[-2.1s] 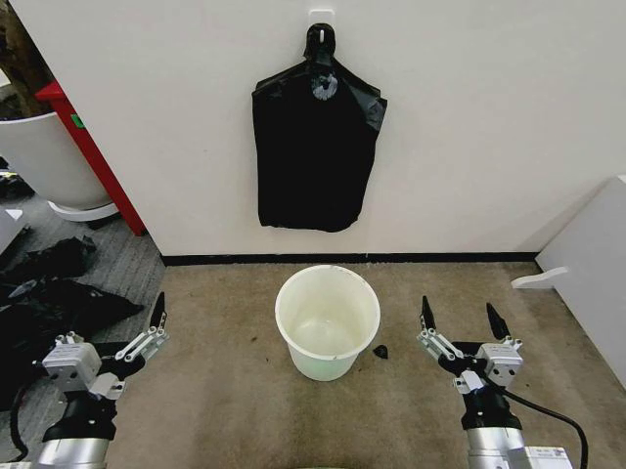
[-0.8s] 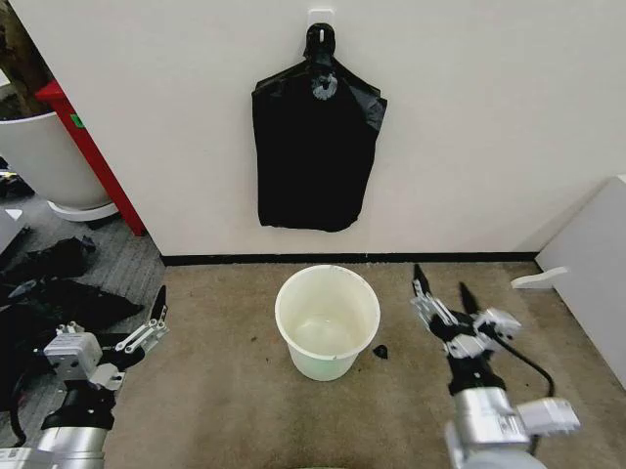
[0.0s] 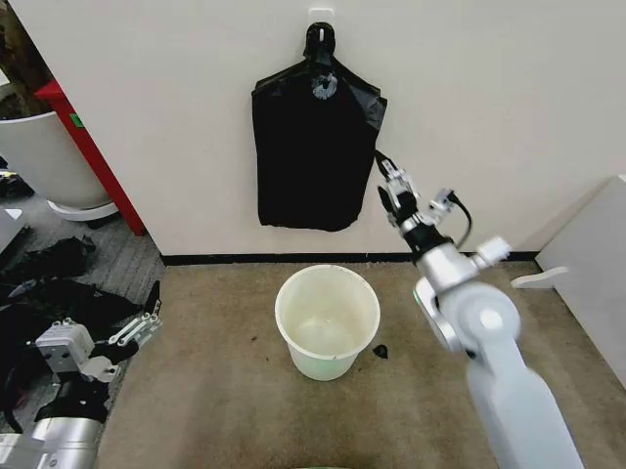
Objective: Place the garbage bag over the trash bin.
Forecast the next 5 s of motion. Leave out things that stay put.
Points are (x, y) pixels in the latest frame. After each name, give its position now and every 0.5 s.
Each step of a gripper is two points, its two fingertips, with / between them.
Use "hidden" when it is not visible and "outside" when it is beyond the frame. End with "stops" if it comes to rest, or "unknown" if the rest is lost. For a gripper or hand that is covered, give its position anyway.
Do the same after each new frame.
robot's right gripper: (378, 183)/(377, 155) (337, 120)/(338, 83) (328, 103)/(325, 66) (328, 98)/(325, 62) (327, 82)/(324, 41) (317, 99)/(312, 60) (322, 93)/(314, 56) (329, 75)/(319, 36) (325, 74)/(319, 49) (324, 68)/(323, 64) (323, 73)/(323, 72)

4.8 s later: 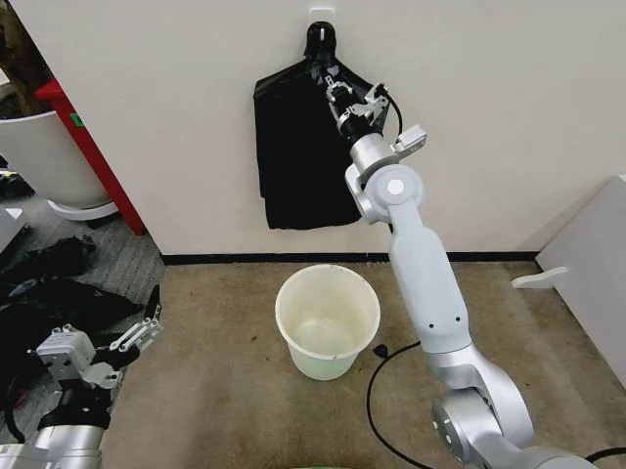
robot's left gripper: (91, 293)/(152, 288) (91, 292)/(152, 287) (92, 293)/(154, 289) (93, 292)/(155, 288) (93, 289)/(155, 286) (97, 288)/(158, 285) (98, 287)/(159, 284) (101, 284)/(163, 283) (120, 255)/(179, 259) (160, 208)/(214, 222) (219, 174)/(266, 193)
robot's right gripper: (324, 68)/(324, 68) (324, 89)/(324, 89) (322, 117)/(322, 117) (319, 140)/(319, 140) (321, 180)/(321, 180) (323, 209)/(323, 209) (325, 223)/(325, 223) (326, 246)/(326, 246) (321, 261)/(321, 261) (316, 263)/(316, 263) (317, 236)/(317, 236)

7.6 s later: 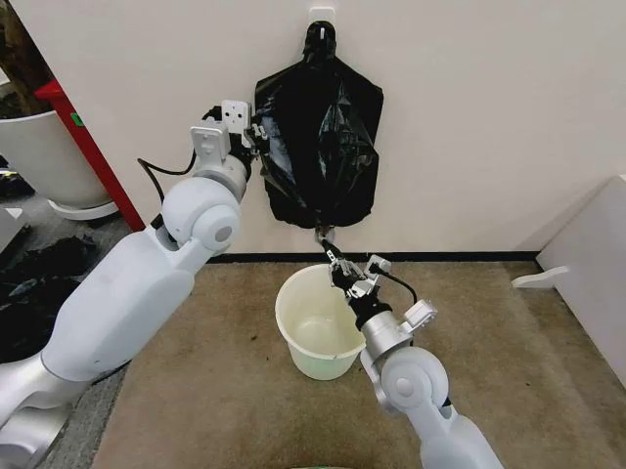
black garbage bag: (319, 146) (315, 146) (315, 145) (314, 145) (313, 145) (310, 146) (308, 147) (308, 148) (307, 149) (310, 149) (306, 158)
robot's left gripper: (258, 115)/(258, 115) (263, 113)/(263, 113) (266, 120)/(266, 120) (271, 115)/(271, 115) (269, 111)/(269, 111) (268, 109)/(269, 109) (265, 105)/(265, 105) (265, 107)/(265, 107) (260, 110)/(260, 110) (252, 116)/(252, 116) (241, 126)/(241, 126)
robot's right gripper: (326, 243)/(325, 242) (350, 243)/(327, 246) (363, 141)/(325, 132) (310, 129)/(278, 101) (325, 134)/(291, 105) (329, 141)/(298, 119) (345, 148)/(314, 133) (345, 147)/(312, 139) (341, 147)/(324, 144) (340, 149)/(340, 149) (345, 161)/(344, 161)

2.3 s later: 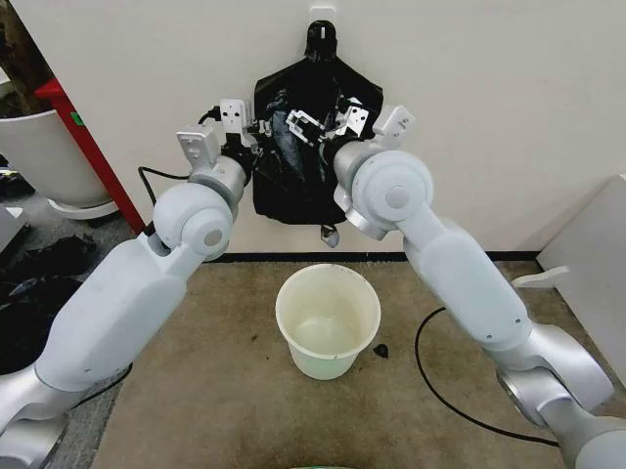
black garbage bag: (311, 146) (308, 147) (308, 148) (307, 148) (309, 149) (308, 154) (302, 171) (303, 202) (334, 208) (369, 201) (364, 221)
robot's left gripper: (270, 111)/(270, 111) (264, 106)/(264, 106) (266, 105)/(267, 105) (261, 108)/(262, 108) (256, 112)/(256, 112) (247, 121)/(247, 121) (228, 141)/(228, 141) (238, 171)/(238, 171) (281, 165)/(281, 165) (310, 174)/(310, 174) (329, 184)/(329, 184)
robot's right gripper: (328, 139)/(293, 113) (338, 145)/(308, 126) (346, 147)/(314, 137) (344, 146)/(317, 141) (340, 149)/(335, 148) (343, 150)/(342, 150) (356, 188)/(356, 188) (374, 201)/(373, 201) (414, 155)/(414, 155) (475, 136)/(475, 136) (475, 139)/(475, 139)

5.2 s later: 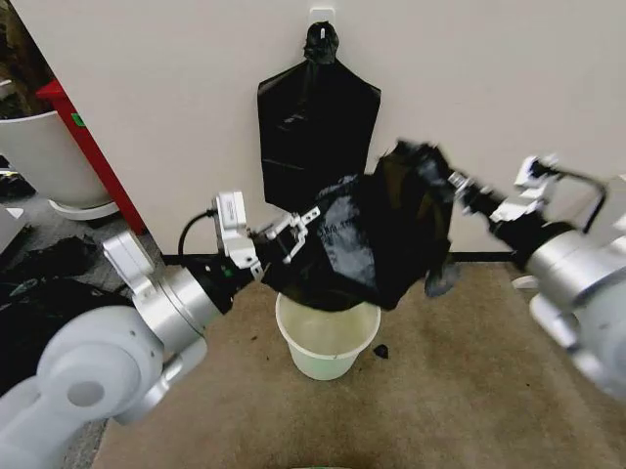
black garbage bag: (359, 234) (354, 246) (345, 250) (333, 274) (322, 298) (317, 315) (318, 328) (319, 340) (319, 343) (320, 344) (323, 332)
robot's left gripper: (327, 204)/(327, 204) (322, 202)/(322, 202) (296, 203)/(296, 203) (274, 244)/(274, 244) (241, 276)/(241, 276) (237, 307)/(237, 307) (248, 338)/(249, 338) (243, 351)/(243, 350) (242, 351)/(242, 351) (240, 333)/(240, 333) (238, 324)/(238, 324)
robot's right gripper: (441, 173)/(441, 173) (436, 182)/(436, 182) (423, 201)/(423, 201) (390, 246)/(390, 246) (397, 297)/(397, 297) (404, 321)/(404, 321) (397, 362)/(397, 362) (397, 346)/(396, 346) (405, 354)/(405, 353) (405, 345)/(405, 345) (410, 327)/(409, 327)

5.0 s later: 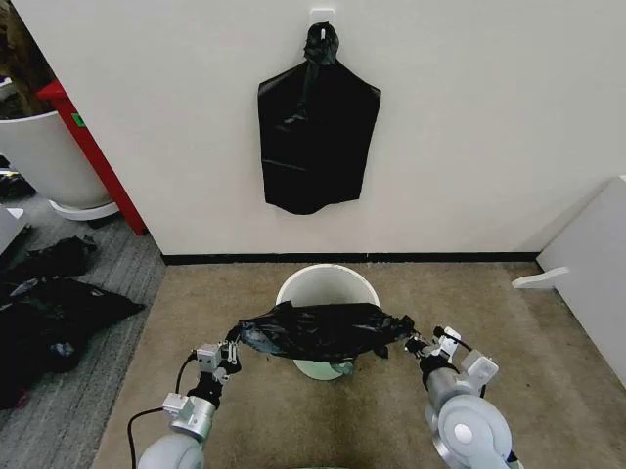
robot's left gripper: (238, 324)/(238, 324) (240, 320)/(240, 320) (247, 313)/(248, 313) (238, 318)/(246, 320) (222, 345)/(250, 351) (218, 362)/(252, 371) (205, 363)/(241, 368) (219, 355)/(257, 351) (220, 368)/(259, 362) (216, 377)/(257, 369) (215, 373)/(257, 366)
robot's right gripper: (410, 327)/(409, 327) (404, 318)/(404, 318) (406, 310)/(406, 310) (409, 325)/(397, 319) (422, 337)/(392, 325) (416, 332)/(381, 321) (431, 309)/(391, 299) (446, 243)/(406, 248) (396, 215)/(369, 231) (360, 226)/(342, 250) (344, 246)/(330, 271)

